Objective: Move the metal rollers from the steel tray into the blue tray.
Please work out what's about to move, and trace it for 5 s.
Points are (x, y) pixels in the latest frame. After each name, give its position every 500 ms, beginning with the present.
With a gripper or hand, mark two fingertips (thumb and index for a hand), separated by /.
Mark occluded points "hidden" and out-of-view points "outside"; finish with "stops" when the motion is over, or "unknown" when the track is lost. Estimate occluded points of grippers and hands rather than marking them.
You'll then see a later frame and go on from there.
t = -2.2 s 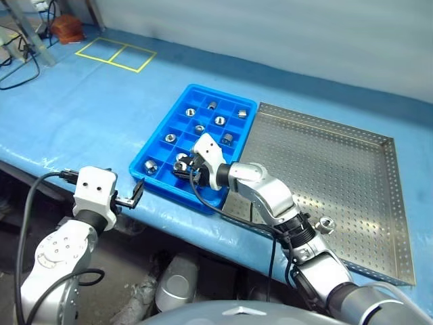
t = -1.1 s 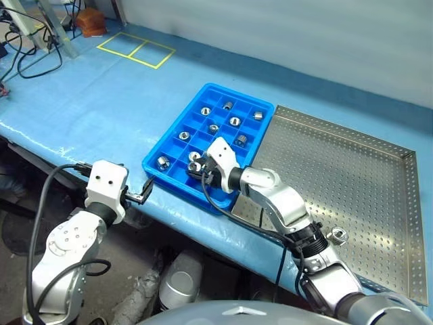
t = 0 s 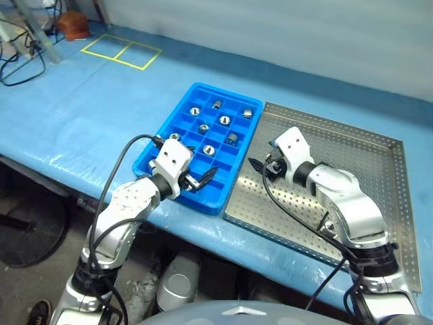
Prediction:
metal roller: hidden hidden hidden hidden hidden hidden hidden hidden (166, 192) (176, 188) (183, 186)
metal roller: (329, 227) (298, 209) (274, 194) (255, 182) (236, 171) (243, 172) (238, 170) (214, 164) (196, 159) (196, 161) (194, 163)
left gripper: (194, 148)/(217, 167) (211, 145)/(233, 166) (216, 147)/(237, 168) (208, 148)/(230, 168) (200, 148)/(223, 167) (178, 152)/(202, 168) (161, 158)/(187, 171) (141, 165)/(168, 176) (126, 170)/(153, 179) (127, 168)/(155, 178) (129, 164)/(158, 175)
right gripper: (248, 158)/(269, 142) (267, 175)/(287, 163) (273, 183)/(294, 174) (269, 185)/(289, 176) (265, 188)/(284, 177) (244, 179)/(263, 168) (224, 174)/(241, 163) (204, 169)/(216, 157) (188, 164)/(198, 152) (189, 166)/(203, 149) (189, 168)/(208, 145)
white-gloved human hand: outside outside (298, 153)/(291, 150) (278, 153)/(270, 146) (258, 153)/(248, 142) outside outside outside outside outside outside

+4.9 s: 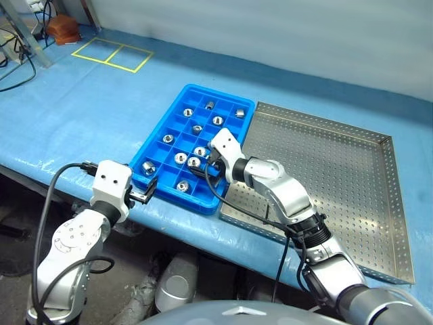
metal roller: (183, 186) (182, 186) (182, 186) (178, 188) (167, 191) (156, 195) (148, 198) (149, 198) (151, 197) (152, 196) (154, 196)
metal roller: (194, 163) (194, 163) (193, 163) (189, 164) (179, 165) hidden hidden hidden (159, 169) hidden hidden
left gripper: (128, 165)/(157, 177) (133, 162)/(161, 174) (138, 161)/(165, 174) (145, 156)/(171, 169) (156, 144)/(182, 156) (161, 141)/(186, 156) (165, 139)/(189, 156) (164, 139)/(188, 156) (161, 141)/(186, 156) stops
right gripper: (189, 168)/(208, 145) (191, 167)/(210, 145) (194, 165)/(214, 144) (209, 162)/(229, 142) (240, 159)/(262, 142) (246, 163)/(268, 146) (250, 166)/(272, 148) (248, 165)/(269, 147) (246, 164)/(267, 145) (243, 164)/(265, 145) (242, 163)/(263, 144)
white-gloved human hand: outside outside outside outside outside outside outside (218, 117)/(213, 114) (162, 157)/(158, 150) (160, 167)/(155, 161) (161, 169)/(156, 164)

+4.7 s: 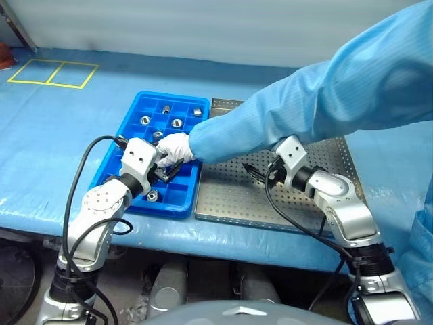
metal roller: (153, 196) (155, 196) (159, 195) (164, 194) stops
left gripper: (158, 143)/(184, 158) (158, 142)/(184, 158) (158, 142)/(183, 158) (157, 142)/(183, 158) (157, 143)/(182, 158) (157, 143)/(183, 158) (157, 144)/(183, 158) (154, 145)/(180, 160) (150, 146)/(176, 161) (146, 147)/(173, 162) (138, 148)/(165, 163)
right gripper: (242, 163)/(264, 144) (242, 163)/(263, 144) (242, 163)/(263, 144) (242, 163)/(262, 144) (242, 163)/(262, 144) (241, 163)/(261, 144) (238, 165)/(260, 145) (236, 168)/(256, 147) (233, 170)/(252, 149) (231, 173)/(248, 152) (231, 173)/(249, 151)
white-gloved human hand: (159, 166)/(154, 160) (162, 171)/(157, 167) (172, 176)/(162, 170) (178, 176)/(166, 171) (173, 170)/(166, 171) (174, 170)/(167, 172) (181, 175)/(167, 167) (180, 178)/(165, 167) (176, 179)/(163, 169) (171, 181)/(161, 171) (185, 169)/(173, 161)

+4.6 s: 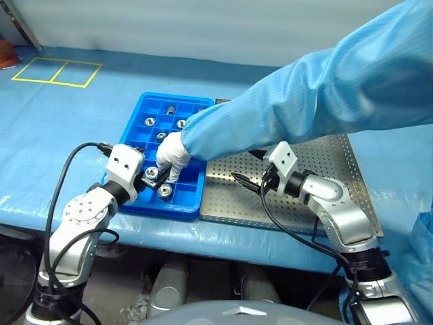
metal roller: hidden hidden (202, 144) (222, 134) hidden hidden (285, 189) (287, 188) (286, 187) (234, 168) (207, 161)
left gripper: (145, 148)/(172, 164) (136, 147)/(164, 163) (128, 146)/(156, 162) (137, 146)/(165, 161) (151, 145)/(177, 161) (176, 147)/(199, 165) (198, 152)/(219, 171) (204, 158)/(224, 178) (199, 157)/(219, 177) (161, 162)/(186, 178) (145, 165)/(171, 181)
right gripper: (231, 173)/(248, 152) (231, 172)/(249, 151) (231, 171)/(249, 150) (232, 171)/(250, 151) (236, 172)/(255, 152) (249, 178)/(269, 161) (262, 183)/(283, 170) (266, 185)/(285, 175) (273, 188)/(284, 177) (223, 172)/(233, 159) (197, 167)/(206, 153)
white-gloved human hand: (171, 181)/(160, 171) (188, 166)/(177, 158) (206, 151)/(193, 145) (230, 138)/(218, 134) (308, 151)/(298, 148) outside outside outside outside outside outside

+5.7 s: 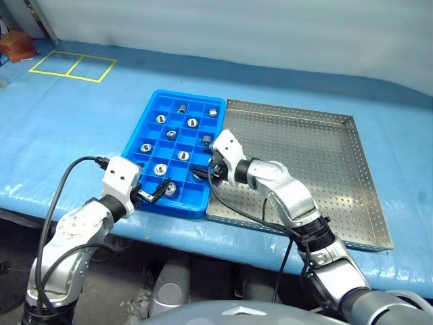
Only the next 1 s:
left gripper: (143, 164)/(170, 179) (155, 154)/(181, 169) (168, 143)/(193, 158)
right gripper: (191, 169)/(208, 146) (216, 164)/(235, 143) (245, 163)/(266, 144)

